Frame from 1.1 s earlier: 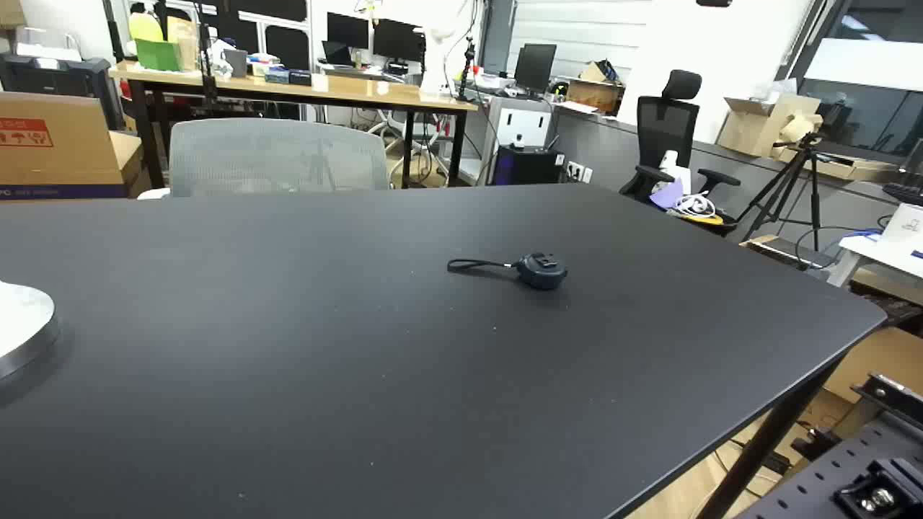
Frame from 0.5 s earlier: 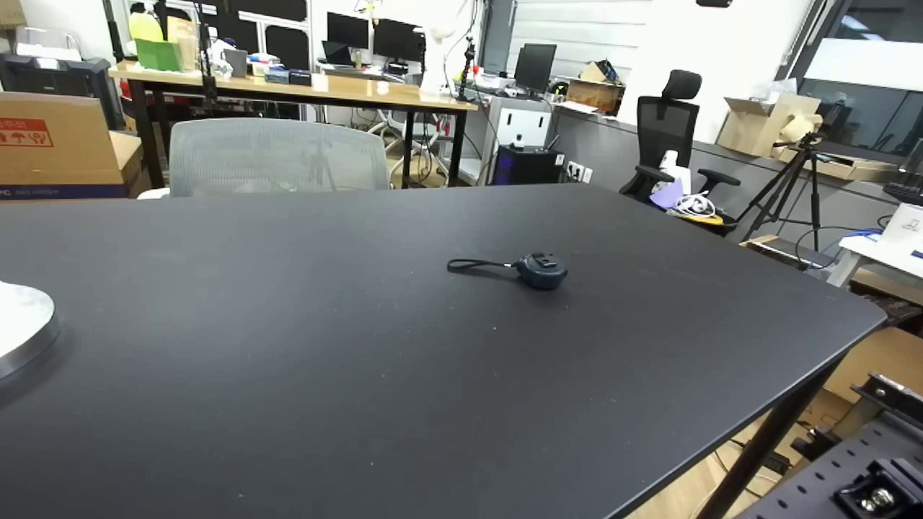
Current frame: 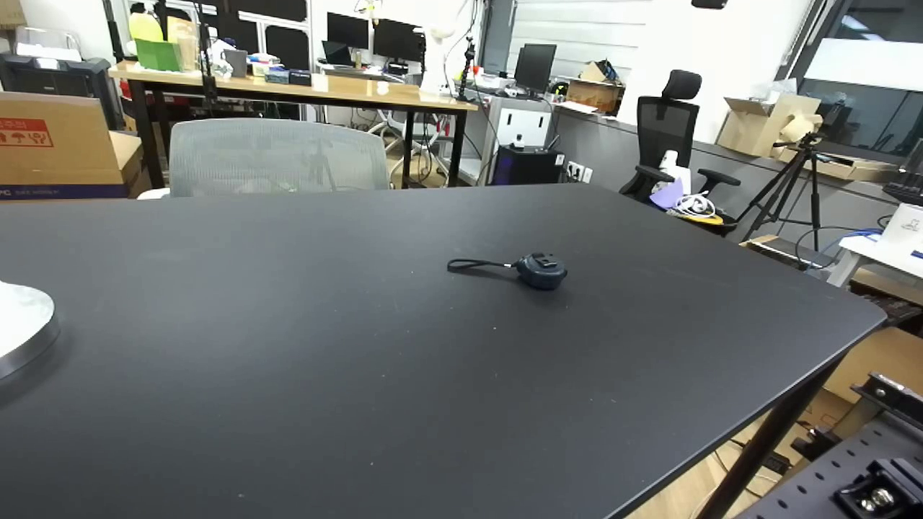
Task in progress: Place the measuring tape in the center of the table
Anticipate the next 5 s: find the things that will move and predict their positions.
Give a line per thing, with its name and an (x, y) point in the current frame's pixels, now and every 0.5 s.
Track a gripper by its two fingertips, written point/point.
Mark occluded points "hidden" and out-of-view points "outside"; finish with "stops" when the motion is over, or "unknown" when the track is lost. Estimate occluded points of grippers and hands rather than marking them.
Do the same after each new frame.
gripper: outside (643, 53)/(591, 49) (596, 102)/(568, 110) (589, 114)/(561, 122) (577, 165)/(545, 177) (574, 215)/(545, 231) (568, 242)/(541, 262) (563, 252)/(539, 274) (552, 250)/(529, 274) (545, 257)/(526, 280) (540, 259)/(523, 281)

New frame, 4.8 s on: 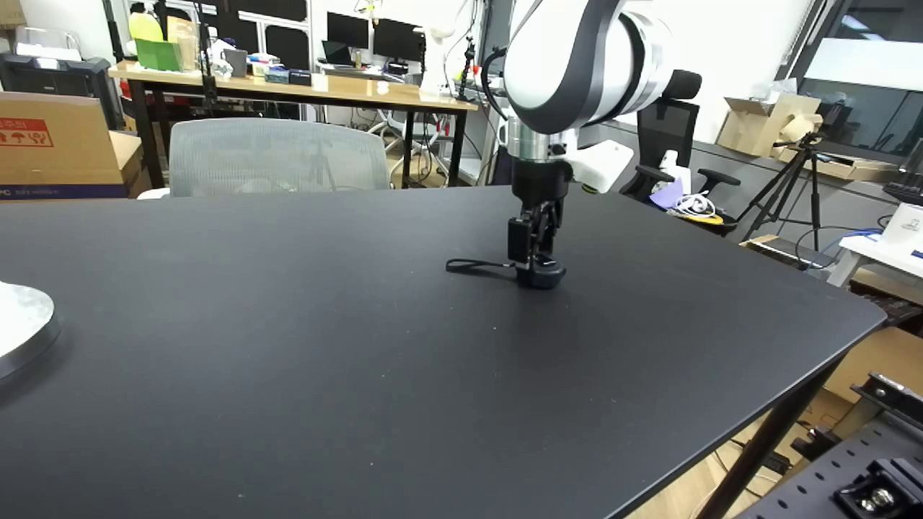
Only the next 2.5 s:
dark measuring tape with strap: (539, 271) (523, 264) (500, 269) (476, 275) (473, 285) (472, 291)
gripper: (543, 259)/(525, 280) (527, 252)/(510, 274) (490, 234)/(471, 256) (476, 259)/(458, 284) (474, 271)/(456, 297) (475, 269)/(454, 299)

